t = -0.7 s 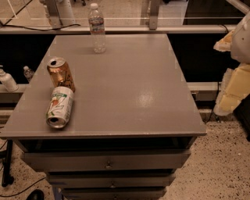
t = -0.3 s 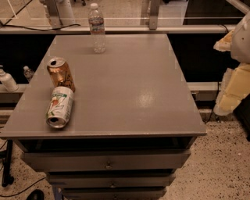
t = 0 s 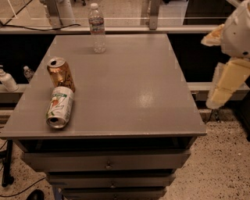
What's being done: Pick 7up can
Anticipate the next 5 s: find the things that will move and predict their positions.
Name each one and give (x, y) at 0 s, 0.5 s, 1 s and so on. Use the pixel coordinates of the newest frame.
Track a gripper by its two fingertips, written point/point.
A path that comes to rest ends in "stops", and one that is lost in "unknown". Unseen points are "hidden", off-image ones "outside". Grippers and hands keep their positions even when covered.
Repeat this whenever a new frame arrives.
robot gripper: (202, 42)/(209, 107) (163, 37)/(184, 100) (132, 35)/(162, 102) (112, 36)/(147, 106) (103, 36)/(145, 105) (87, 44)/(140, 105) (64, 65)/(125, 108) (44, 82)/(108, 112) (25, 95)/(92, 118) (19, 102)/(84, 117) (20, 107)/(79, 113)

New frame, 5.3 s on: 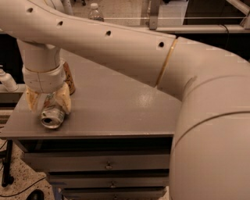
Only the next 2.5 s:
white and green 7up can: (54, 108) (51, 105) (49, 98) (49, 74) (57, 53) (70, 33)
robot gripper: (33, 111)/(67, 113) (34, 108)/(64, 110) (34, 101)/(62, 104) (33, 74)/(64, 81) (41, 49)/(71, 63) (53, 24)/(82, 47)

